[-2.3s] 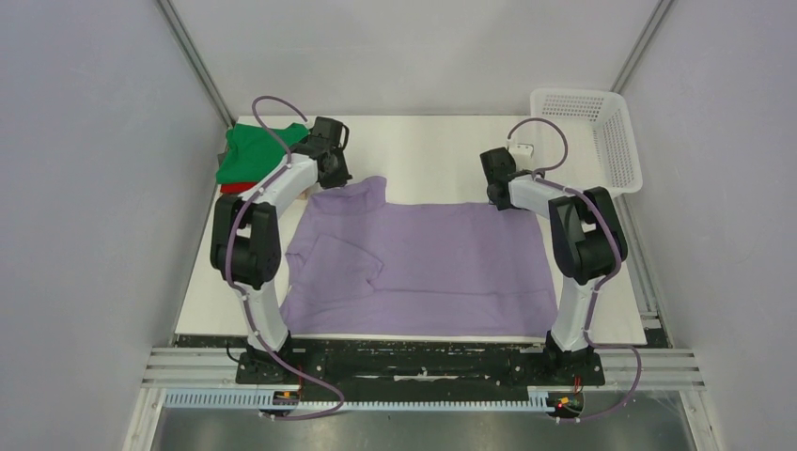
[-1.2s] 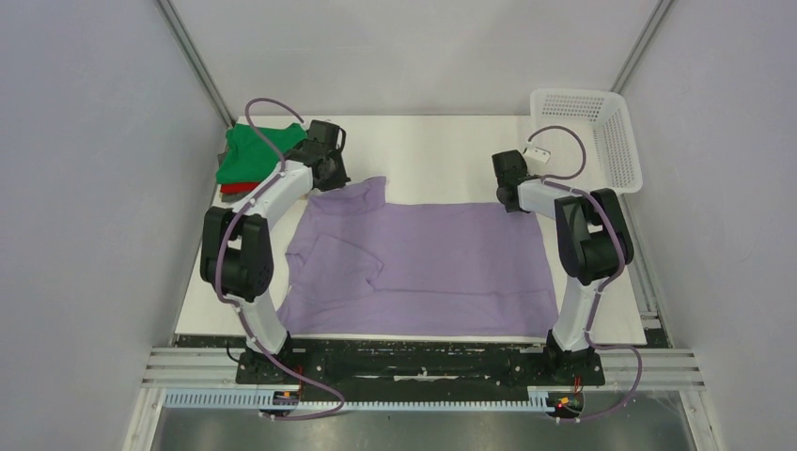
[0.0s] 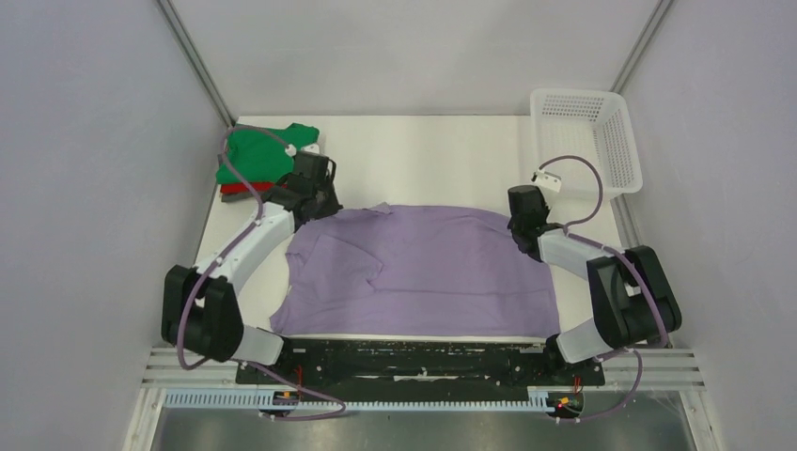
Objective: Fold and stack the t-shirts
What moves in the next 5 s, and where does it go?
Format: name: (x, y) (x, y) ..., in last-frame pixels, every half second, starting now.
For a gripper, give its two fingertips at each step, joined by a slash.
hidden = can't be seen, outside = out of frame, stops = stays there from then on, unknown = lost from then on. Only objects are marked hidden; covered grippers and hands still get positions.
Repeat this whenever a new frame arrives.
purple t-shirt: (417, 272) (418, 280) (418, 284) (418, 287) (418, 289) (420, 288) (430, 273) (440, 229) stops
robot's left gripper: (335, 207)/(335, 207) (323, 225)/(323, 225) (305, 245)/(305, 245) (304, 272)/(304, 272) (287, 302)/(309, 277) (328, 287)/(351, 264) (357, 248)/(378, 226) (415, 151)/(431, 131) (434, 147)/(449, 129) (429, 136)/(454, 128) (389, 313)/(420, 313)
robot's right gripper: (524, 219)/(524, 219) (530, 230)/(530, 230) (533, 233)/(533, 233) (534, 241)/(534, 241) (520, 250)/(556, 259) (491, 251)/(525, 252) (470, 259)/(502, 257) (444, 301)/(467, 285) (433, 307)/(453, 285) (463, 274)/(496, 266) (488, 289)/(519, 287)

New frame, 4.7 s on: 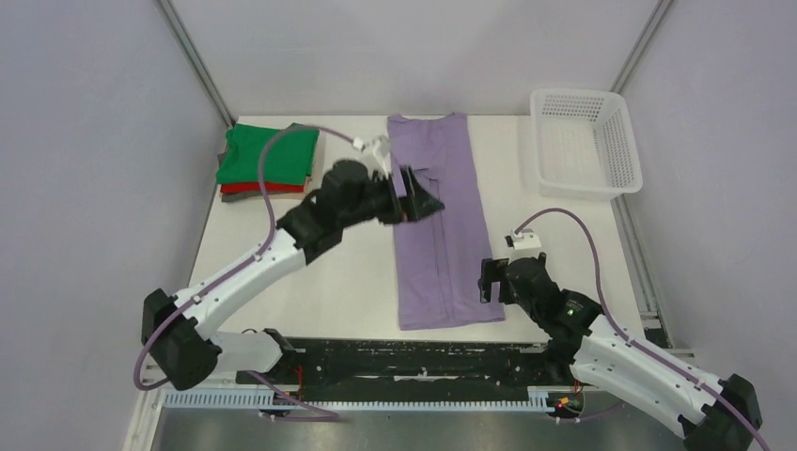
purple t-shirt: (441, 224) (441, 224) (441, 224) (441, 224) (438, 226) (436, 218) (435, 207) (436, 194) (435, 189) stops
robot's left gripper: (416, 208)/(443, 205) (393, 322)/(416, 322) (395, 326)/(412, 326) (410, 324)/(413, 324) (403, 326)/(403, 326) (404, 322)/(404, 322) (409, 271)/(409, 271) (405, 220)/(405, 220) (401, 201)/(402, 200) (384, 186)/(412, 176) (373, 224)/(401, 215)
robot's right gripper: (478, 282)/(513, 277) (491, 293)/(512, 291) (494, 307)/(506, 306) (491, 314)/(498, 313) (482, 321)/(483, 320) (475, 316)/(475, 316) (473, 267)/(473, 267) (475, 219)/(476, 219) (474, 196)/(475, 196) (458, 169)/(489, 171) (468, 223)/(498, 223)

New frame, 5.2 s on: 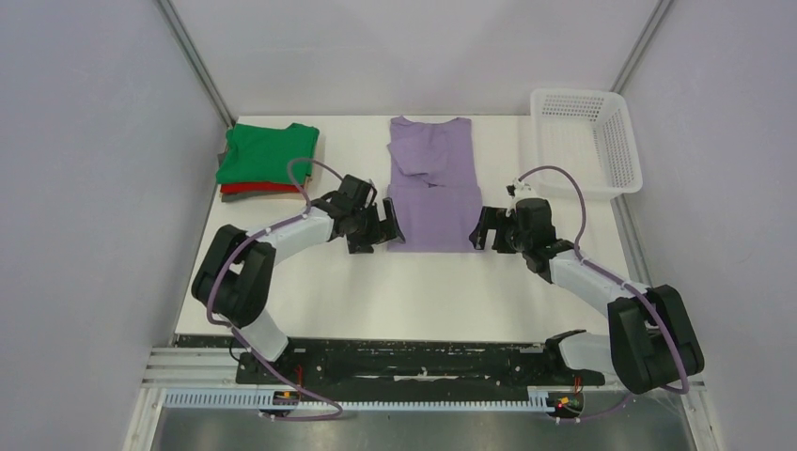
purple t-shirt: (435, 187) (435, 187) (435, 187) (435, 187) (428, 209) (420, 227) (416, 226) (412, 225) (412, 221) (411, 216) (411, 213)
robot's left gripper: (374, 249)/(403, 239) (383, 250)/(400, 243) (397, 247)/(397, 247) (397, 247)/(397, 247) (392, 256)/(392, 256) (372, 284)/(372, 284) (363, 274)/(363, 274) (363, 223)/(363, 223) (369, 190)/(369, 190) (371, 180)/(371, 180) (355, 172)/(380, 157)
robot's right gripper: (470, 236)/(500, 238) (471, 241)/(501, 242) (471, 244)/(498, 246) (474, 247)/(484, 248) (477, 263)/(477, 263) (470, 302)/(470, 302) (465, 284)/(465, 284) (460, 233)/(460, 233) (461, 199)/(461, 199) (459, 185)/(459, 185) (452, 168)/(477, 171)

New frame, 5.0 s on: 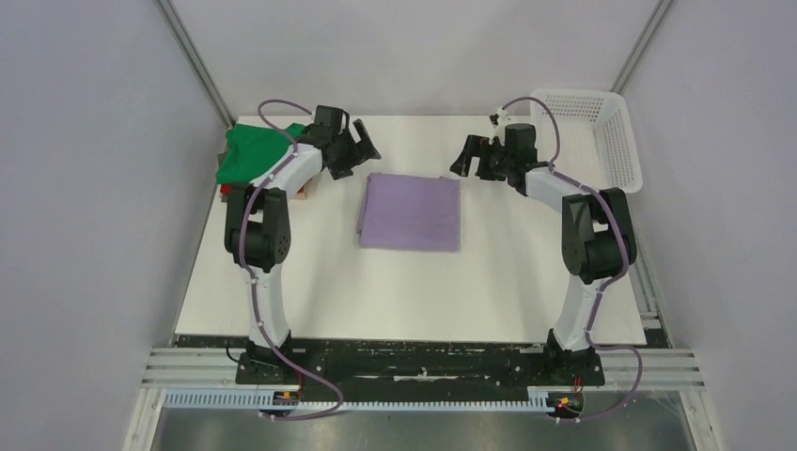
purple t-shirt: (411, 213) (411, 213) (411, 213) (410, 211) (364, 191) (317, 162) (299, 138) (288, 133) (279, 145) (269, 150) (265, 151)
robot's left gripper: (355, 172)/(381, 157) (359, 208)/(387, 197) (367, 213)/(393, 208) (380, 204)/(380, 204) (337, 162)/(337, 162) (308, 134)/(308, 134) (298, 110)/(298, 110) (284, 101)/(284, 101) (258, 117)/(258, 117) (242, 132)/(242, 132) (217, 133)/(246, 140)
robot's right gripper: (452, 168)/(477, 170) (463, 207)/(490, 206) (479, 205)/(509, 203) (490, 209)/(523, 207) (494, 209)/(528, 206) (495, 210)/(529, 207) (494, 211)/(528, 208) (494, 211)/(528, 208) (495, 213)/(529, 210) (498, 216)/(533, 214) (500, 218)/(535, 216)

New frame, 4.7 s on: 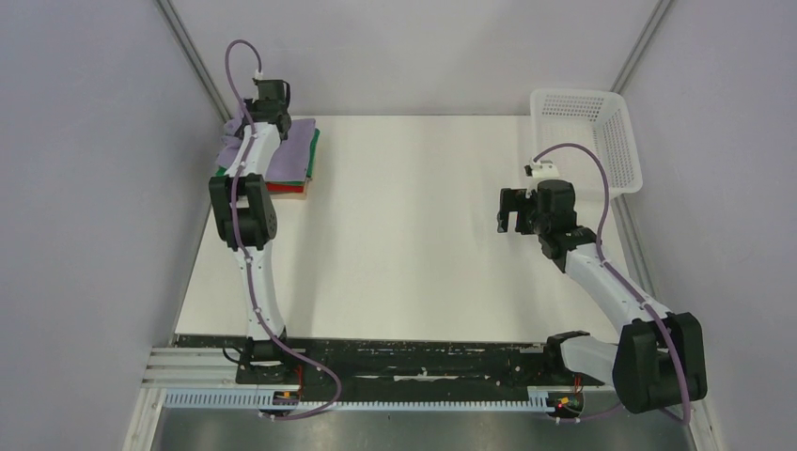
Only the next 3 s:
robot's left gripper: (239, 136)/(239, 136) (211, 128)/(240, 133) (231, 124)/(263, 122) (235, 137)/(261, 126) (235, 137)/(261, 124) (251, 125)/(278, 107) (331, 215)/(362, 204)
robot's right gripper: (499, 215)/(534, 213) (500, 218)/(535, 216) (501, 217)/(536, 215) (504, 211)/(540, 210) (503, 206)/(539, 206) (512, 206)/(548, 207) (512, 229)/(547, 233)

